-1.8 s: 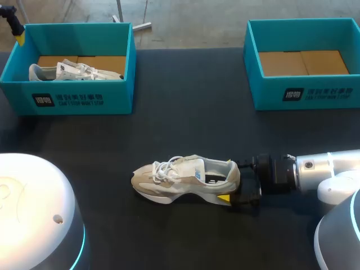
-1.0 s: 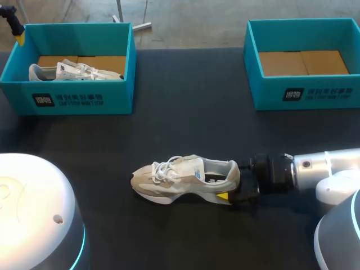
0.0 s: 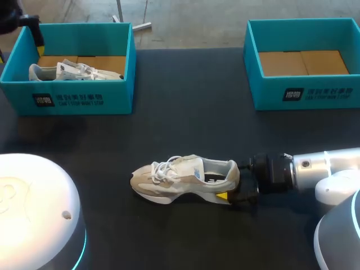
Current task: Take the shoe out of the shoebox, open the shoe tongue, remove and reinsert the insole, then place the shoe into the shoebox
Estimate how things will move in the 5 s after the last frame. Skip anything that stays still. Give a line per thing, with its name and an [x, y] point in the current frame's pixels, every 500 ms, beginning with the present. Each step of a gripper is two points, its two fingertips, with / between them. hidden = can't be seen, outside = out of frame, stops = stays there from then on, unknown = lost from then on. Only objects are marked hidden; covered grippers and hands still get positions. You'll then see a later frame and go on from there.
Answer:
robot's left gripper: [39, 56]/[4, 62] [41, 57]/[7, 67] [52, 69]/[24, 87] [53, 85]/[38, 108] [65, 109]/[62, 130] [62, 118]/[76, 136] [79, 142]/[107, 156] [98, 153]/[134, 153] [96, 154]/[133, 155] [118, 155]/[153, 158] [154, 156]/[188, 156]

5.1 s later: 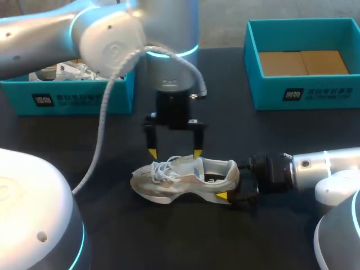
robot's left gripper: [159, 156]/[193, 157] [171, 156]/[204, 158] [178, 161]/[210, 164] [174, 167]/[205, 173] [170, 170]/[200, 176] [165, 170]/[192, 175] [166, 168]/[191, 173] [178, 170]/[189, 172] [176, 169]/[183, 170] [180, 169]/[182, 169] [166, 163]/[168, 163]

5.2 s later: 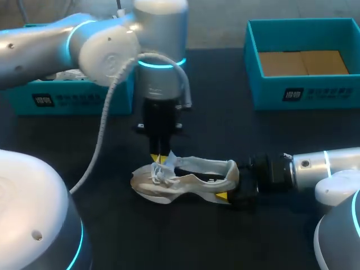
robot's left gripper: [159, 162]/[160, 163] [145, 164]/[146, 164] [135, 172]/[137, 172] [128, 173]/[141, 171] [130, 154]/[146, 155] [154, 141]/[162, 144] [174, 152]/[175, 152] [178, 148]/[178, 149] [189, 154]/[189, 155] [194, 156]/[194, 156] [208, 163]/[208, 164]

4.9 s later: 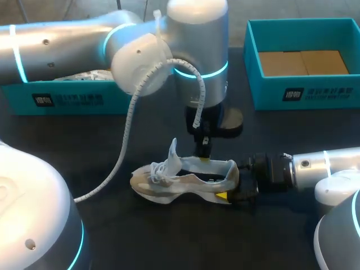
blue and black insole: [188, 182] [188, 182] [188, 182] [188, 182] [188, 182] [188, 182] [188, 182] [188, 181] [188, 180] [188, 178] [188, 174]
robot's left gripper: [206, 161]/[206, 161] [207, 174]/[207, 175] [205, 175]/[205, 176] [202, 181]/[202, 181] [193, 189]/[193, 190] [191, 190]/[191, 192] [192, 185]/[191, 190] [192, 181]/[192, 183] [192, 180]/[192, 181] [190, 176]/[189, 177] [186, 171]/[186, 172]

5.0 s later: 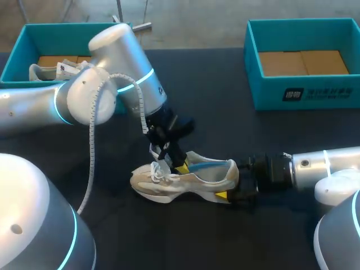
robot's left gripper: [186, 171]/[186, 172] [188, 171]/[188, 172] [195, 162]/[192, 176] [201, 161]/[198, 179] [207, 165]/[205, 182] [211, 170]/[211, 178] [212, 171]/[212, 172] [211, 167]/[211, 167] [210, 165]/[211, 173] [210, 168]/[211, 179] [212, 166]/[213, 175]

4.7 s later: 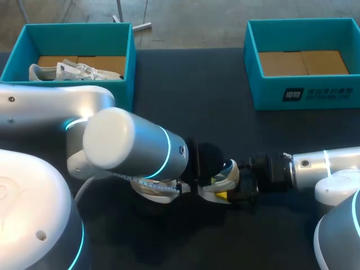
blue and black insole: [190, 176] [191, 174] [193, 173] [195, 173] [196, 173] [197, 172] [198, 171] [210, 166] [224, 154] [232, 139] [229, 127]
robot's left gripper: [210, 167]/[212, 179] [214, 168]/[214, 169] [218, 162]/[219, 163] [219, 163]/[220, 171] [214, 165]/[215, 173] [214, 167]/[215, 175] [220, 168]/[220, 170] [230, 161]/[230, 163] [242, 145]/[242, 147] [247, 130]/[247, 131] [238, 120]/[238, 121]

